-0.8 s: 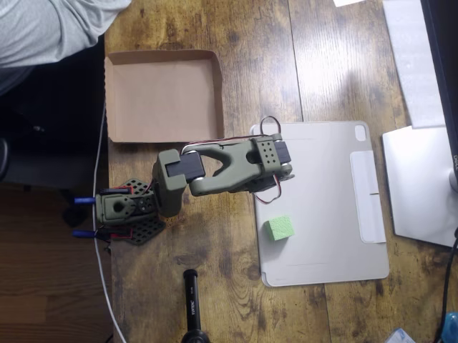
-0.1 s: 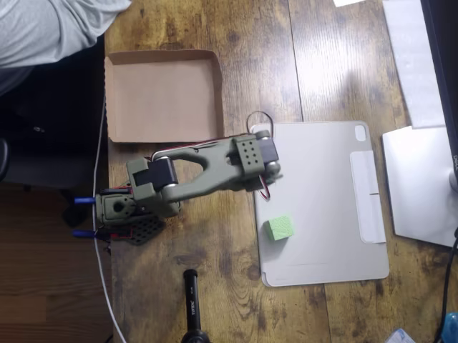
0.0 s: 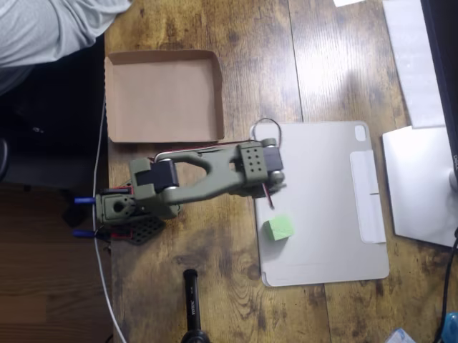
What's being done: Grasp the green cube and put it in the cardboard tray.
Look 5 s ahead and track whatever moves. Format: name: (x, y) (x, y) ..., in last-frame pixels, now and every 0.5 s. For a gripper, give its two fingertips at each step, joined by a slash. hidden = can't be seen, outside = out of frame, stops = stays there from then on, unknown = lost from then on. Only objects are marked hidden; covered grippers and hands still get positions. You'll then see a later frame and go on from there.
green cube: (279, 228) (279, 228) (279, 228) (279, 228) (279, 228) (279, 228) (278, 228) (277, 222) (275, 211) (273, 200) (241, 148)
gripper: (222, 194)/(222, 194) (263, 217)/(263, 217) (271, 225)/(273, 226) (242, 211)/(246, 211) (263, 214)/(273, 214) (250, 224)/(269, 223) (248, 224)/(277, 221) (254, 224)/(277, 222) (255, 229)/(266, 227) (252, 213)/(261, 211) (224, 151)/(234, 147)

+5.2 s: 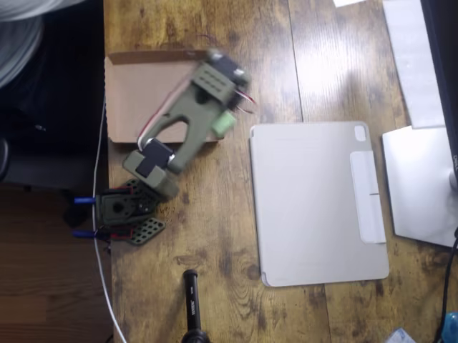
green cube: (223, 123) (182, 105) (175, 116) (167, 124) (169, 128) stops
gripper: (202, 131)/(211, 126) (169, 118)/(176, 112) (172, 119)/(184, 108) (195, 133)/(207, 127) (208, 183)/(212, 183) (209, 199)/(209, 199) (208, 202)/(208, 202) stops

